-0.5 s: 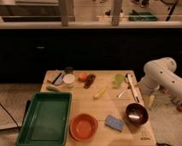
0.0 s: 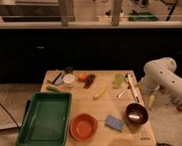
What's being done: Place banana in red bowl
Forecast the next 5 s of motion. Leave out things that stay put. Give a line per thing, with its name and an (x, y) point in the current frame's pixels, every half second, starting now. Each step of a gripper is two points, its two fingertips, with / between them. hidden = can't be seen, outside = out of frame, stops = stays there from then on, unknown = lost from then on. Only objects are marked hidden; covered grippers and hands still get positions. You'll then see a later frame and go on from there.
robot's right gripper: (145, 108)/(135, 90) (146, 108)/(135, 90) (145, 108)/(135, 90) (141, 102)/(130, 85) (137, 98)/(126, 82) (135, 97)/(124, 82) (133, 97)/(122, 81) (129, 96)/(119, 81) (127, 96)/(116, 82) (123, 96)/(113, 82) (121, 97)/(110, 83)

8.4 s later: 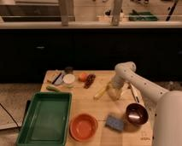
yellow banana: (101, 93) (101, 93) (101, 93) (101, 94) (101, 95) (100, 96) (100, 97) (100, 98) (100, 99) (100, 100) (100, 101)
robot's right gripper: (116, 99)/(107, 86) (111, 98)/(102, 85) (109, 97)/(99, 84) (107, 97)/(98, 87) (104, 94)/(102, 91) (105, 92)/(103, 90) (105, 89)/(103, 87) (107, 90)/(105, 88) (109, 90)/(107, 87) (110, 92)/(107, 90) (110, 96)/(107, 94)

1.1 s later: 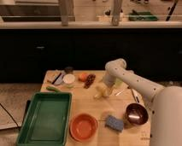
yellow banana: (101, 93) (101, 94) (100, 95) (100, 96) (100, 97) (100, 98) (100, 99) (100, 100) (100, 101) (100, 102) (100, 103)
robot's right gripper: (108, 96)/(98, 85) (106, 96)/(99, 88) (104, 93)/(102, 91) (105, 92)/(103, 90) (105, 89)/(103, 87) (107, 89)/(105, 87) (110, 90)/(107, 88) (109, 92)/(107, 90) (109, 96)/(106, 94) (106, 99)/(103, 97) (102, 102)/(99, 101)

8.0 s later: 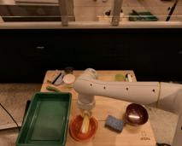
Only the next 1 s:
robot's right gripper: (87, 119)/(83, 119) (87, 118)/(83, 118) (90, 120)/(76, 119)

